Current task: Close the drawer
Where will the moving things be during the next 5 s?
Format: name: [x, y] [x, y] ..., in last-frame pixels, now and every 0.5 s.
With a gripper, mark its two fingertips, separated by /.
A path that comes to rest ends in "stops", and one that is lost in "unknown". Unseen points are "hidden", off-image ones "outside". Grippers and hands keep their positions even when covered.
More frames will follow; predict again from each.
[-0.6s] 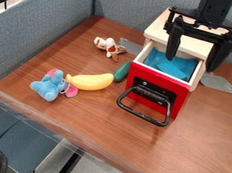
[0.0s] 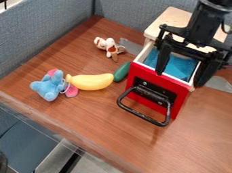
red drawer with black handle: [162, 83] [163, 81] [164, 79] [166, 77] [169, 71] [171, 66] [171, 66] [172, 64] [175, 60] stops
black robot gripper: [159, 75]/[196, 86] [159, 82]/[194, 94] [160, 88]/[191, 102] [162, 91]/[190, 106] [168, 79]/[195, 93] [170, 69]/[195, 84] [168, 70]/[193, 85] [167, 72]/[193, 88] [174, 67]/[199, 83] [169, 67]/[194, 83] [175, 60]/[207, 73]

